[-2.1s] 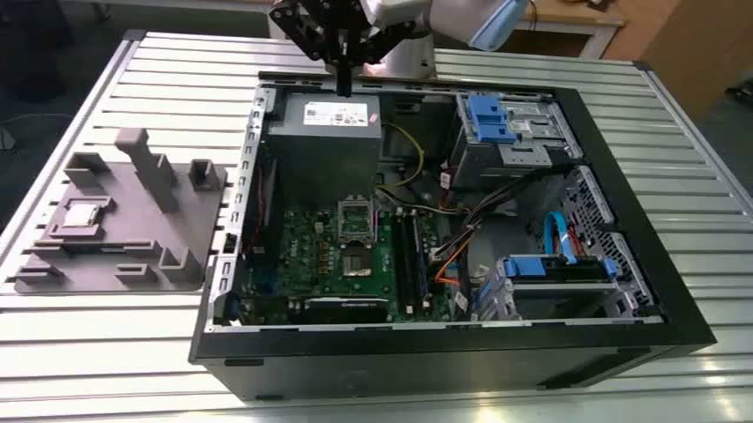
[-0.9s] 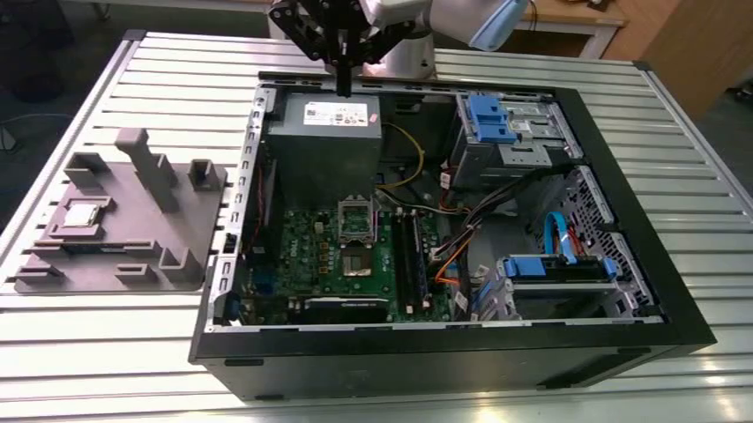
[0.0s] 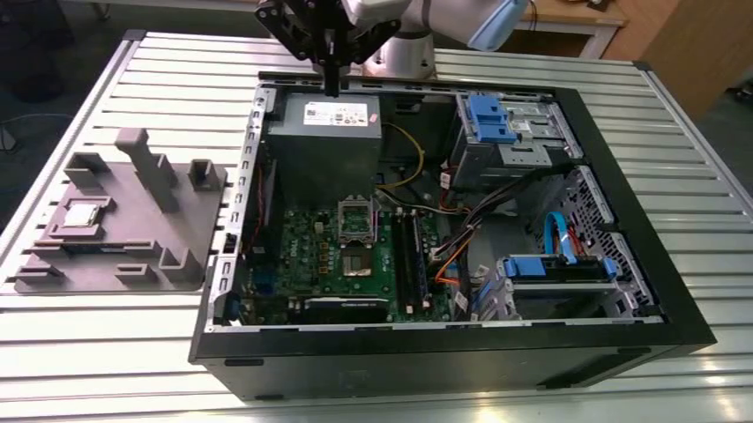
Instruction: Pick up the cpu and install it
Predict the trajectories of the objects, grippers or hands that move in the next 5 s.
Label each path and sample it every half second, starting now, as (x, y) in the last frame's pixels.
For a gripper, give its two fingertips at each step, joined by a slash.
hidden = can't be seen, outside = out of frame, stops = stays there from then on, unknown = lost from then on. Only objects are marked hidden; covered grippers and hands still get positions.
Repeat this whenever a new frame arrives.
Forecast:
gripper: (335, 98)/(335, 98) (328, 98)/(327, 98) (326, 98)/(326, 98) (322, 98)/(322, 98) (313, 98)/(313, 98) (304, 98)/(303, 98) (292, 99)/(292, 99) (280, 99)/(280, 99) (270, 99)/(270, 99) (263, 100)/(263, 100) (263, 100)/(263, 100)

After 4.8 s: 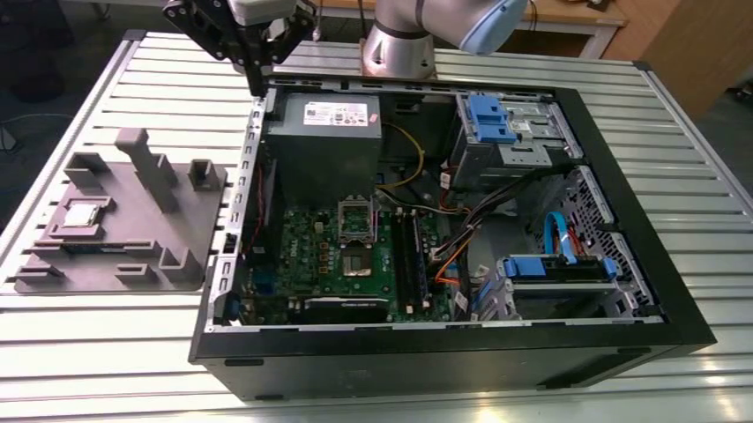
gripper: (263, 100)/(263, 100) (262, 100)/(262, 100) (256, 100)/(256, 100) (248, 100)/(248, 100) (238, 100)/(238, 100) (227, 101)/(227, 101) (215, 101)/(215, 101) (203, 101)/(203, 101) (193, 102)/(193, 102) (183, 102)/(182, 102) (173, 102)/(172, 102)

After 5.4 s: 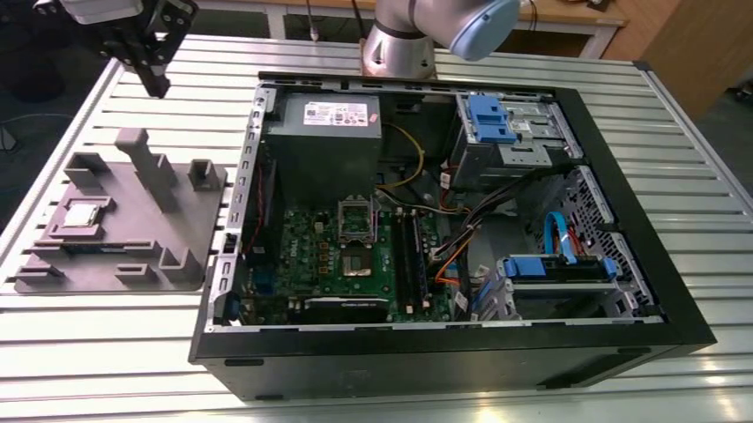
gripper: (165, 102)/(164, 102) (153, 103)/(153, 103) (141, 104)/(141, 104) (129, 104)/(129, 104) (118, 105)/(118, 105) (108, 106)/(108, 106) (98, 106)/(98, 106) (88, 107)/(88, 107) (79, 109)/(79, 109) (70, 110)/(69, 110) (61, 112)/(61, 111)

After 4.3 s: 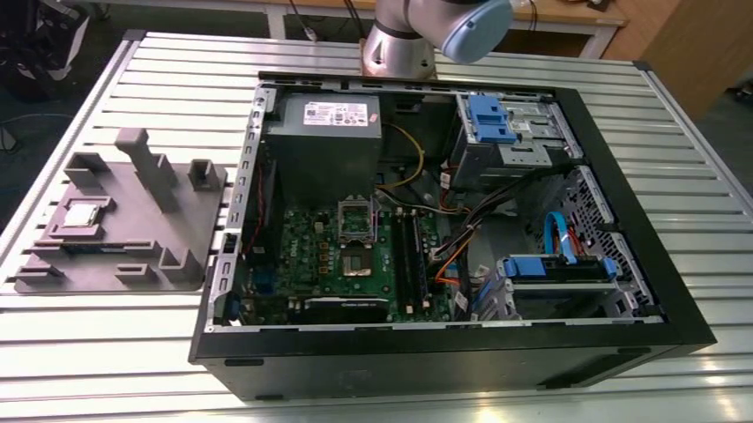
gripper: (73, 109)/(73, 109) (64, 111)/(64, 111) (56, 113)/(56, 113) (49, 114)/(49, 114) (48, 115)/(47, 115) (47, 116)/(47, 116) (48, 119)/(48, 119) (50, 125)/(50, 125) (51, 130)/(51, 130) (50, 133)/(50, 133) (49, 137)/(49, 137)

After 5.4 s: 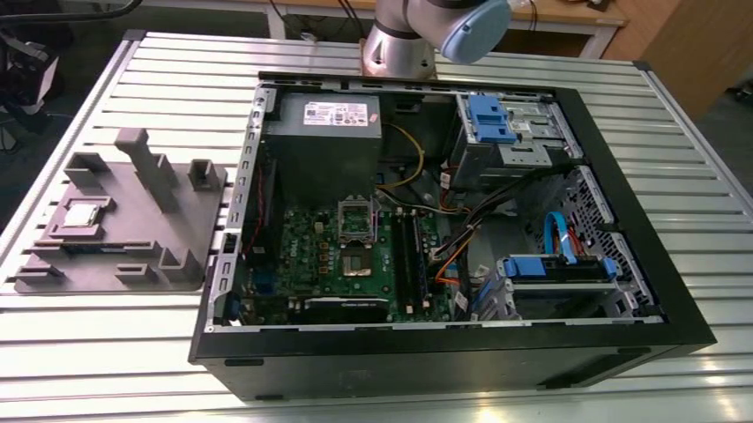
gripper: (49, 141)/(48, 141) (48, 145)/(48, 145) (48, 151)/(48, 151) (50, 156)/(50, 156) (49, 161)/(49, 161) (49, 167)/(49, 167) (52, 173)/(52, 173) (55, 178)/(54, 178) (58, 181)/(57, 181) (62, 186)/(62, 186) (66, 190)/(66, 190)

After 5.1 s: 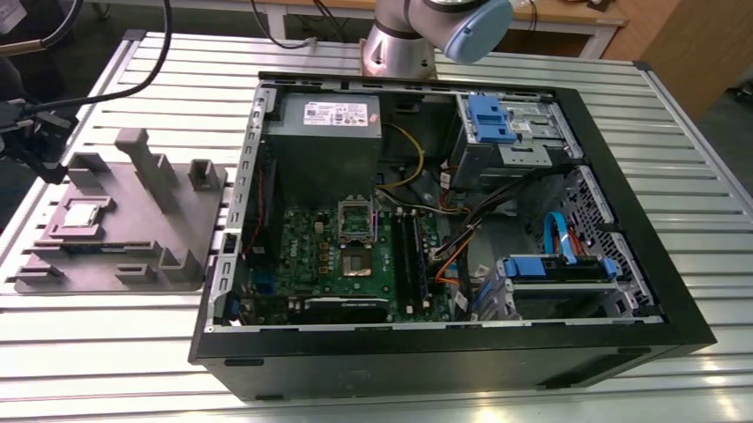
gripper: (66, 190)/(66, 190) (66, 190)/(66, 190) (67, 193)/(67, 193) (68, 196)/(68, 196) (69, 199)/(69, 199) (69, 202)/(69, 202) (68, 204)/(68, 204) (69, 206)/(69, 206) stops

